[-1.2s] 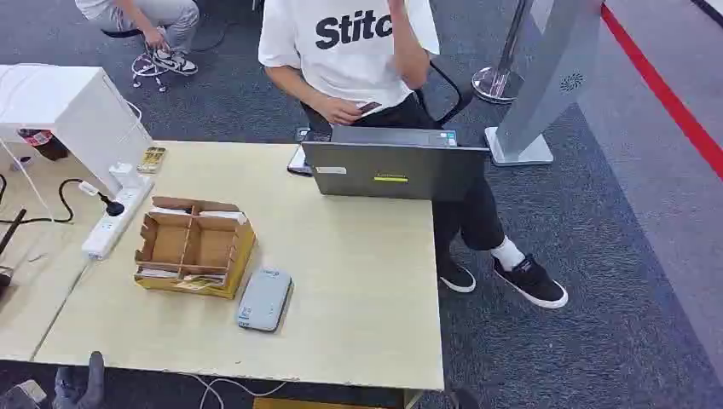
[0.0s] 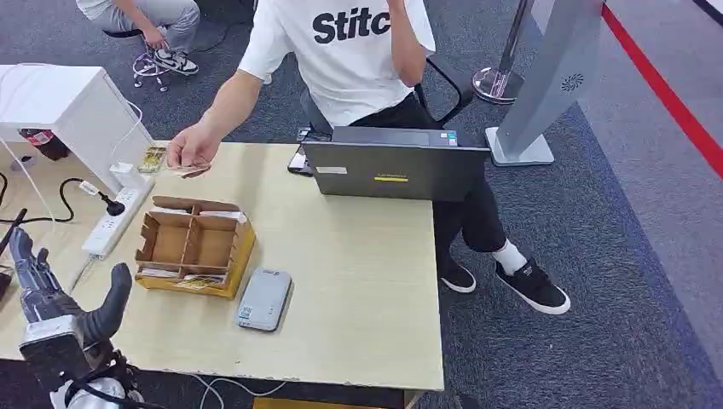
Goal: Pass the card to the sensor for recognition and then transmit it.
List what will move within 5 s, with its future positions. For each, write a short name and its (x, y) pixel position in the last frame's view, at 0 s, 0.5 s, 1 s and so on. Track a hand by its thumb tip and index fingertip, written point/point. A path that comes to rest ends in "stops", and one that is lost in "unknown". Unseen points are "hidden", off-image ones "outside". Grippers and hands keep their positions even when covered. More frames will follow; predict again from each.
yellow patterned card: (188, 169) (195, 199) (226, 223) (234, 231) (243, 239) (252, 249) (258, 263) (262, 275) (261, 256) (256, 216) (235, 190)
robot hand: (122, 267)/(18, 230) (186, 239)/(118, 189) (242, 224)/(224, 172) (246, 233)/(233, 194) (251, 242)/(243, 217) (257, 253)/(254, 238) (263, 267)/(262, 251) (267, 280)/(269, 264) (266, 261)/(266, 244) (261, 219)/(256, 203) (240, 195)/(233, 179)
human hand on the left: (185, 165)/(172, 166) (199, 188)/(184, 190) (235, 206)/(223, 207) (246, 193)/(237, 196) (258, 180)/(252, 185) (267, 170)/(265, 177) (267, 171)/(266, 178) (268, 172)/(267, 178) (264, 171)/(258, 182) (256, 171)/(241, 189) (241, 183)/(243, 199)

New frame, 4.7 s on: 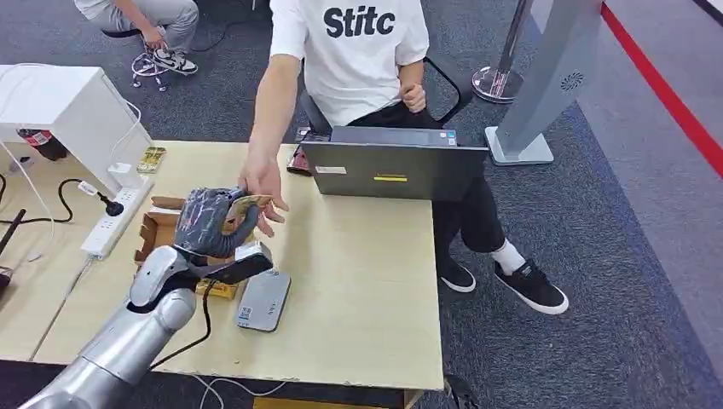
yellow patterned card: (250, 203) (226, 181) (254, 168) (251, 163) (250, 160) (251, 160) (251, 160) (244, 175) (236, 189) (224, 166) (209, 148)
yellow patterned card: hidden (201, 281) hidden hidden hidden (201, 281) (201, 281) (194, 277) (188, 273) (189, 229) (192, 192)
robot hand: (255, 209)/(246, 192) (230, 186)/(224, 171) (261, 229)/(234, 166) (250, 279)/(254, 218) (235, 320)/(252, 258) (221, 321)/(228, 261) (211, 306)/(211, 249) (202, 289)/(198, 252) (192, 271)/(186, 256) (190, 223)/(184, 212) (195, 193)/(189, 178)
human hand on the left: (254, 198)/(255, 217) (232, 174)/(235, 186) (244, 163)/(237, 169) (239, 160)/(236, 169) (236, 159)/(236, 168) (238, 159)/(237, 168) (238, 159)/(237, 168) (232, 176)/(219, 185) (225, 192)/(200, 201) (206, 188)/(193, 195) (204, 183)/(194, 182)
human hand on the right: (403, 95)/(408, 99) (407, 99)/(411, 104) (412, 111)/(418, 114) (438, 114)/(434, 121) (450, 115)/(442, 123) stops

